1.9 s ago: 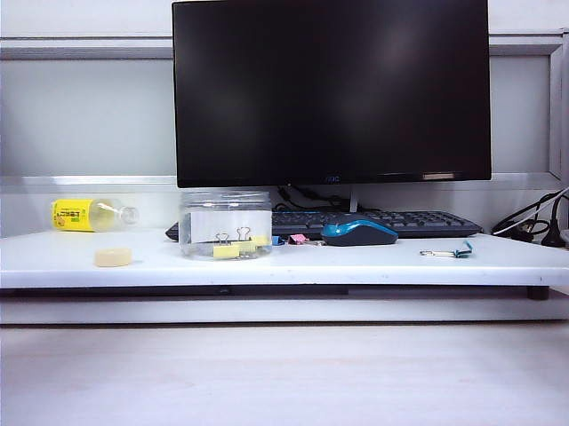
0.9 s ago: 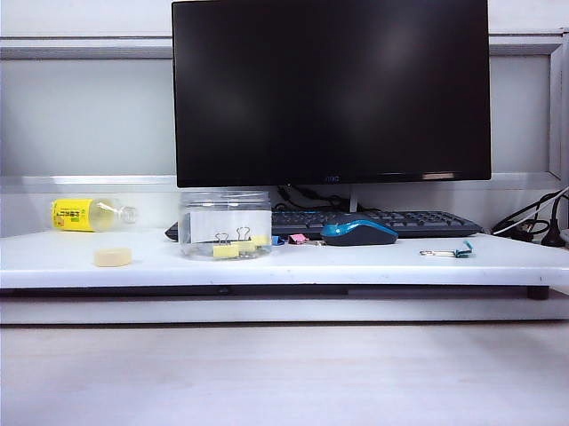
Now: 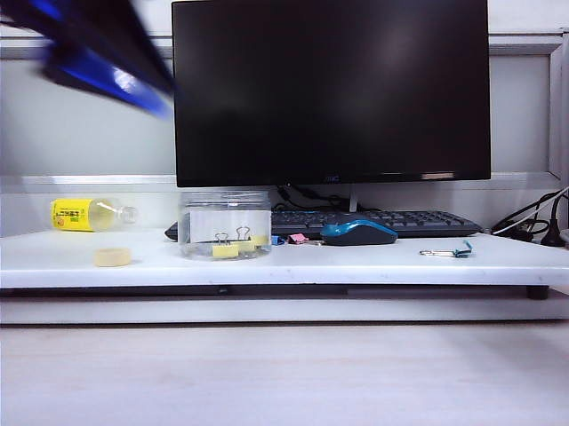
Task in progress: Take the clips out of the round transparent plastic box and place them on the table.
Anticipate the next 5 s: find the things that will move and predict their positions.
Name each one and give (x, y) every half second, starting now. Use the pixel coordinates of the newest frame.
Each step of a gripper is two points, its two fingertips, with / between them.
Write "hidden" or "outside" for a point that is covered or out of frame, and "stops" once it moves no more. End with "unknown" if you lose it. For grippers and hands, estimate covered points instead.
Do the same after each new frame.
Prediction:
round transparent plastic box: (225, 225) (225, 225) (225, 225) (221, 226) (216, 226) (201, 228) (199, 228) (206, 227) (212, 226) (209, 226) (206, 226)
yellow binder clip: (226, 248) (226, 248) (226, 248) (224, 249) (222, 249) (214, 251) (213, 251) (219, 250) (229, 249) stops
yellow binder clip: (244, 243) (244, 243) (244, 243) (241, 244) (237, 244) (225, 245) (223, 245) (230, 244) (236, 242) (234, 241) (231, 241)
yellow binder clip: (258, 241) (258, 241) (258, 241) (253, 241) (248, 241) (234, 241) (229, 242) (231, 242) (233, 243) (229, 243) (226, 243)
robot's left gripper: (164, 116)/(178, 103) (206, 140)/(223, 147) (219, 178)/(237, 182) (216, 202)/(235, 206) (211, 213)/(227, 218) (206, 223)/(221, 229) (209, 235)/(224, 242) (225, 235)/(241, 242) (225, 234)/(244, 240) (212, 222)/(239, 229) (213, 233)/(242, 236)

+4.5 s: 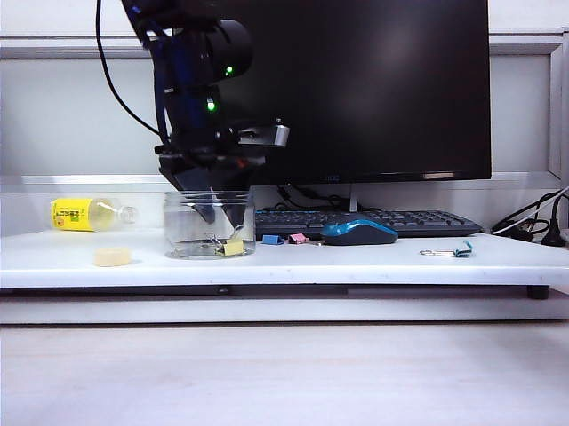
yellow binder clip: (231, 248) (229, 248) (225, 250) (223, 248) (222, 250) stops
robot's left gripper: (213, 223)/(240, 230) (213, 232)/(241, 235) (229, 245)/(250, 246) (246, 248)/(258, 248) (241, 242)/(254, 240) (228, 211)/(243, 210) (228, 212)/(251, 209) (227, 233)/(251, 230) (232, 241)/(256, 239) (229, 245)/(251, 244) (227, 250)/(240, 250)

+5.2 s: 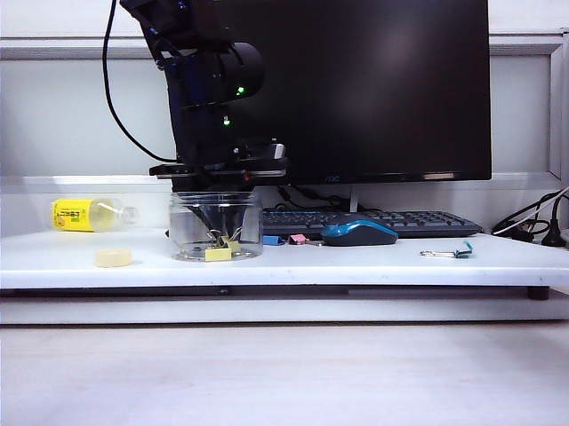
round transparent plastic box: (216, 226) (215, 226) (215, 226) (215, 226) (214, 226) (202, 227) stops
yellow binder clip: (218, 251) (218, 251) (218, 251) (218, 251) (216, 251) (201, 253) (196, 254) stops
yellow binder clip: (233, 244) (231, 244) (232, 243) (232, 243) (231, 243) (220, 244) stops
yellow binder clip: (223, 242) (220, 240) (223, 242) (223, 242) (222, 242) (208, 243) (204, 245) (207, 244) (206, 245) stops
robot's left gripper: (229, 249)/(240, 249) (228, 243)/(238, 243) (224, 175)/(233, 174) (216, 196)/(231, 195) (216, 233)/(231, 233) (206, 247)/(220, 249) (212, 256)/(223, 257) (217, 253)/(226, 254) (220, 202)/(228, 203) (202, 212)/(214, 212) (197, 230)/(218, 229)

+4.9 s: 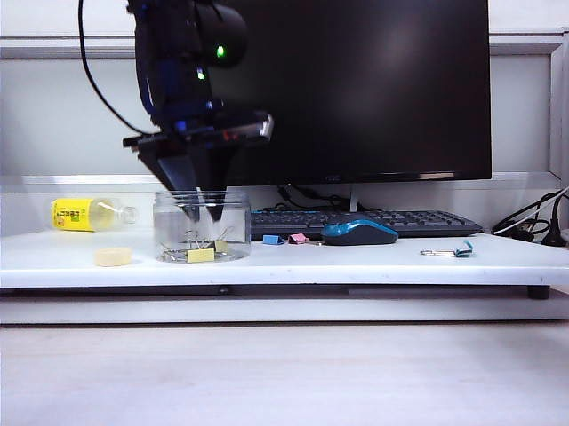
round transparent plastic box: (203, 227) (189, 229) (199, 228) (206, 227) (206, 227) (206, 227) (208, 227) (214, 226) (219, 226) stops
yellow binder clip: (200, 253) (185, 256) (192, 253) (199, 251) (199, 251) (199, 251) (201, 251) (206, 251) (211, 250) stops
yellow binder clip: (220, 244) (211, 248) (216, 248) (223, 245) (223, 245) (223, 245) (225, 245) (230, 245) (235, 245) stops
yellow binder clip: (205, 247) (198, 249) (203, 249) (210, 248) (211, 248) (211, 248) (212, 248) (220, 247) (229, 247) (233, 246) (231, 218)
robot's left gripper: (198, 223)/(219, 222) (191, 253)/(213, 252) (210, 253)/(223, 253) (217, 245)/(229, 245) (224, 184)/(234, 183) (220, 213)/(234, 211) (217, 242)/(237, 240) (211, 252)/(236, 251) (229, 252)/(242, 252) (238, 250)/(249, 250) (230, 222)/(240, 222)

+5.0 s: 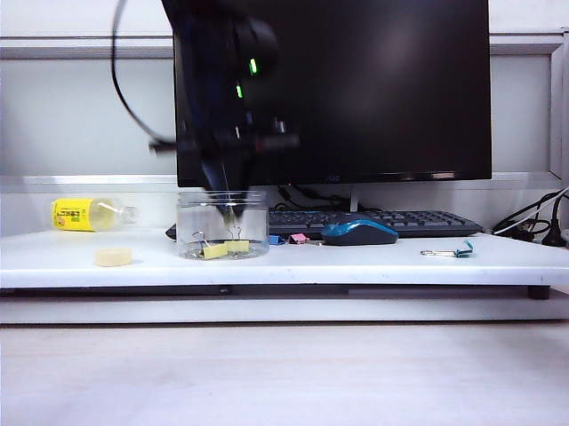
yellow binder clip: (230, 217) (212, 177) (168, 167) (143, 180) (141, 221) (143, 231) (150, 244) stops
robot's left gripper: (230, 219)/(240, 219) (215, 172)/(225, 172) (164, 157)/(174, 158) (138, 186)/(148, 187) (143, 221)/(153, 221) (146, 228)/(156, 228) (143, 243)/(162, 244) (130, 188)/(149, 188) (194, 139)/(207, 130) (218, 181)/(224, 176) (216, 199)/(220, 198)
robot's right gripper: outside outside outside outside outside (567, 57)/outside (484, 18)/(490, 26) (432, 80)/(438, 86) (428, 71)/(434, 77) stops

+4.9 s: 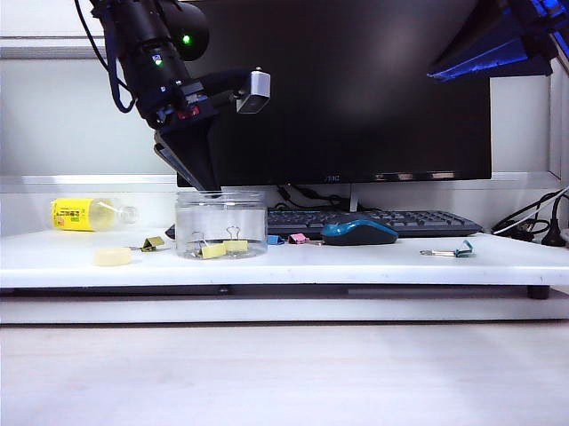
round transparent plastic box: (222, 225) (222, 225) (216, 225) (211, 225) (208, 226) (204, 226) (195, 226) stops
yellow binder clip: (212, 249) (212, 249) (206, 249) (202, 248) (202, 249) (202, 251) (190, 251) (193, 248) stops
yellow binder clip: (236, 243) (236, 243) (230, 243) (226, 243) (225, 244) (224, 245) (221, 246) (224, 241) (222, 242) stops
robot's left gripper: (216, 198)/(220, 196) (220, 202)/(223, 201) (206, 212)/(215, 212) (209, 214)/(217, 212) (216, 212)/(222, 209) (215, 226)/(222, 223) (222, 239)/(231, 235) (219, 241)/(231, 239) (212, 241)/(229, 237) (199, 213)/(218, 206) (200, 216)/(224, 206)
robot's right gripper: (428, 71)/(434, 77) (428, 72)/(434, 78) (428, 73)/(434, 79) (427, 80)/(432, 86) (427, 81)/(433, 86) (427, 81)/(433, 87) (428, 82)/(434, 88) (431, 85)/(437, 90) stops

